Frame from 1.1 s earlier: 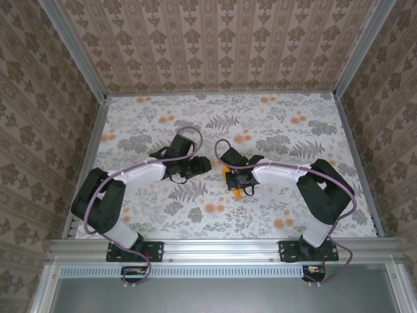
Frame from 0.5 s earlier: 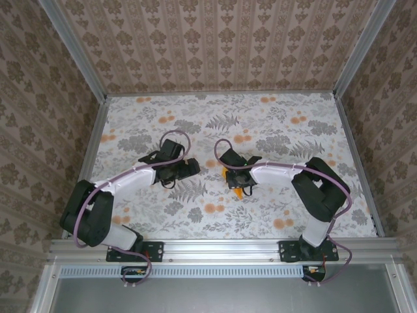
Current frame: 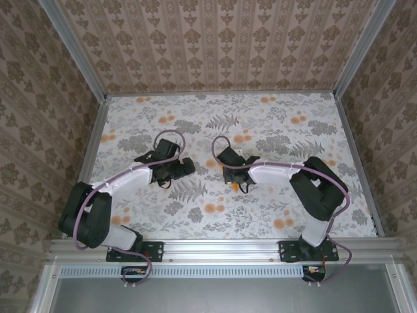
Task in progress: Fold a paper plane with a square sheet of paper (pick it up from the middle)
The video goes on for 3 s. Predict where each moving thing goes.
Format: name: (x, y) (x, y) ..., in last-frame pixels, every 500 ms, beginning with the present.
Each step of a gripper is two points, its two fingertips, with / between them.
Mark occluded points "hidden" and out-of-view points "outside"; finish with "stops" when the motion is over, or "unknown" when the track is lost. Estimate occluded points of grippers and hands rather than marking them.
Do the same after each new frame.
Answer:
orange paper plane: (231, 172) (228, 161) (226, 151) stops
robot's left gripper: (169, 177)/(189, 169) (161, 175)/(181, 166) (152, 172)/(172, 162) (131, 159)/(152, 148) (110, 161)/(132, 151) (121, 152)/(144, 149) (125, 151)/(147, 150)
robot's right gripper: (233, 174)/(234, 174) (226, 156)/(227, 156) (225, 156)/(228, 156) (223, 138)/(241, 139) (274, 137)/(297, 141) (287, 141)/(310, 144) (279, 144)/(301, 144)

